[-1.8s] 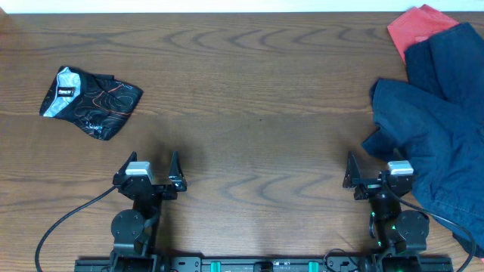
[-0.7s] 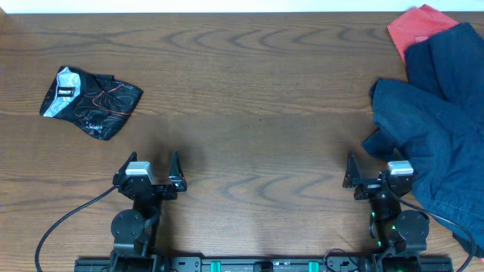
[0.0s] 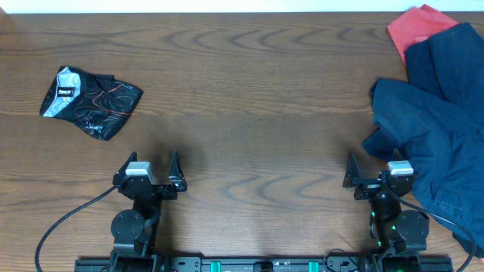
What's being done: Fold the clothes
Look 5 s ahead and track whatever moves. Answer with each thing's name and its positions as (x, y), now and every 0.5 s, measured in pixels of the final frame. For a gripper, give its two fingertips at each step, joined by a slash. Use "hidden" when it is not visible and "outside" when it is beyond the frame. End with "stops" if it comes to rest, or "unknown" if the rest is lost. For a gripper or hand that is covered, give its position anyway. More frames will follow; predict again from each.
navy blue shorts: (437, 150) (437, 150) (437, 150) (437, 150) (437, 150) (438, 150) (431, 145) (421, 138) (417, 135) (412, 132) (388, 126)
robot's left gripper: (137, 153)/(176, 153) (137, 153)/(176, 153) (138, 151)/(177, 150) (144, 144)/(181, 143) stops
robot's right gripper: (351, 152)/(392, 149) (351, 152)/(391, 149) (357, 146)/(397, 148) (363, 124)/(405, 126) (355, 137)/(392, 138) (374, 139)/(376, 139) (404, 96)/(404, 96) (307, 43)/(307, 43) (297, 73)/(320, 67) (315, 124)/(343, 114) (337, 126)/(345, 125)

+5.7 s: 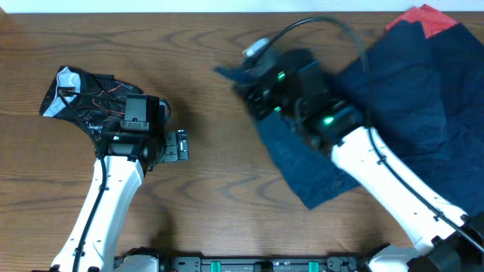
navy blue shorts: (354, 117) (346, 115) (337, 113) (310, 111) (277, 107) (263, 106) (263, 106) (253, 118) (234, 115) (228, 116) (228, 116)
large dark blue garment: (434, 132) (434, 132) (434, 132) (433, 132) (432, 132) (431, 132) (431, 132) (436, 132) (449, 134) (442, 134) (442, 134)
robot's left gripper: (146, 146)/(183, 145) (173, 134)/(207, 131) (245, 170)/(274, 159) (307, 183)/(308, 182) (177, 118)/(188, 109) (197, 130)/(223, 114) (301, 155)/(316, 154) (267, 203)/(277, 200) (207, 185)/(222, 176) (169, 176)/(199, 164) (162, 205)/(188, 178)
robot's right gripper: (232, 87)/(250, 73) (300, 94)/(340, 88) (390, 100)/(434, 112) (399, 107)/(443, 121) (395, 108)/(439, 121) (393, 118)/(393, 118) (372, 136)/(372, 136) (380, 134)/(380, 134) (424, 126)/(438, 135) (377, 131)/(398, 144) (343, 144)/(373, 155)

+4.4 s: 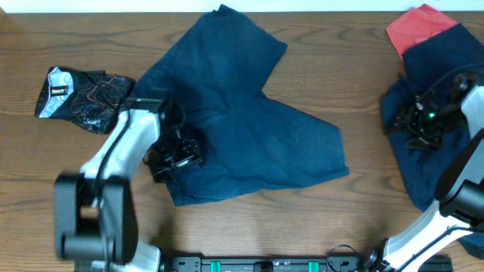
navy blue shorts: (228, 116) (228, 116) (228, 116) (228, 116) (228, 116) (239, 120) (253, 119) (245, 111) (231, 108) (218, 107) (216, 107)
robot's left gripper: (175, 179)/(203, 167) (156, 199)/(186, 175) (188, 216)/(205, 186) (190, 205)/(203, 177) (193, 193)/(195, 190) (208, 196)/(208, 195) (218, 197)/(218, 197) (170, 137)/(170, 137) (132, 114)/(141, 97) (125, 116)/(148, 91) (154, 152)/(180, 132)
robot's right gripper: (386, 131)/(404, 144) (350, 139)/(378, 149) (332, 174)/(356, 198) (331, 161)/(347, 184) (325, 165)/(329, 169) (360, 156)/(360, 156) (392, 118)/(392, 118) (326, 32)/(326, 32) (270, 39)/(292, 40) (293, 92)/(324, 96) (280, 101)/(308, 109)

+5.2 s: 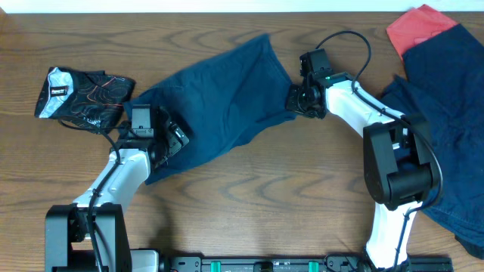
navy blue shorts: (216, 107) (265, 116) (284, 119) (290, 119) (293, 118) (253, 115) (240, 137) (245, 136) (259, 136) (270, 136) (272, 138)
robot's left gripper: (155, 156)/(181, 136) (170, 166)/(196, 147) (192, 149)/(214, 132) (206, 147)/(228, 129) (219, 134)/(220, 134) (205, 112)/(205, 112) (202, 105)/(202, 105) (203, 108)/(204, 107) (234, 110)/(234, 110) (281, 118)/(285, 118) (264, 114)/(274, 111)
robot's right gripper: (288, 106)/(295, 108) (352, 118)/(352, 118) (365, 129)/(377, 133) (367, 103)/(387, 110) (329, 99)/(336, 98) (254, 127)/(254, 127) (212, 159)/(213, 158) (285, 117)/(286, 117) (297, 140)/(297, 140) (297, 141)/(297, 141) (321, 141)/(324, 141)

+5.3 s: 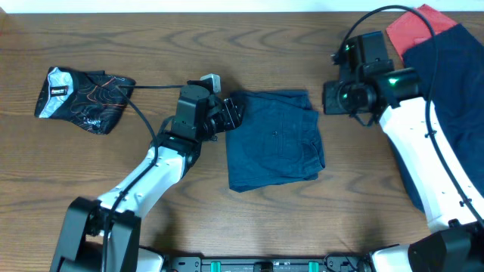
navy blue shorts: (274, 139) (272, 141) (268, 150) (268, 151) (273, 153) (278, 156) (170, 74) (98, 106) (91, 112) (88, 115) (88, 115)
robot's left gripper: (234, 107)/(246, 105) (227, 147)/(236, 144) (231, 196)/(239, 193) (207, 122)/(239, 122) (222, 132)/(249, 135) (247, 145)/(247, 145) (145, 69)/(146, 69) (45, 125)/(67, 98) (93, 89)/(123, 73) (173, 135)/(208, 138) (148, 141)/(190, 147)
robot's right gripper: (329, 99)/(331, 99) (299, 161)/(300, 161) (310, 116)/(317, 116) (306, 107)/(326, 106) (311, 107)/(333, 106) (313, 111)/(333, 110) (317, 115)/(337, 114) (318, 117)/(338, 116) (306, 106)/(342, 104) (331, 89)/(369, 92) (354, 127)/(398, 129)

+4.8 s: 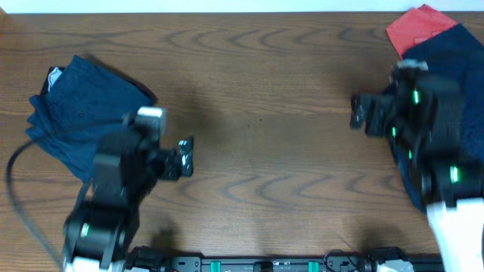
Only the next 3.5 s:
robot's left gripper: (154, 131)/(195, 137) (147, 143)/(189, 149) (147, 144)/(189, 150) (147, 145)/(190, 150) (148, 145)/(190, 150) (147, 145)/(190, 151) (137, 165)/(176, 164) (129, 154)/(168, 152)
robot's right gripper: (352, 94)/(395, 96) (355, 172)/(397, 175) (358, 187)/(400, 191) (362, 159)/(405, 160) (354, 152)/(396, 149) stops

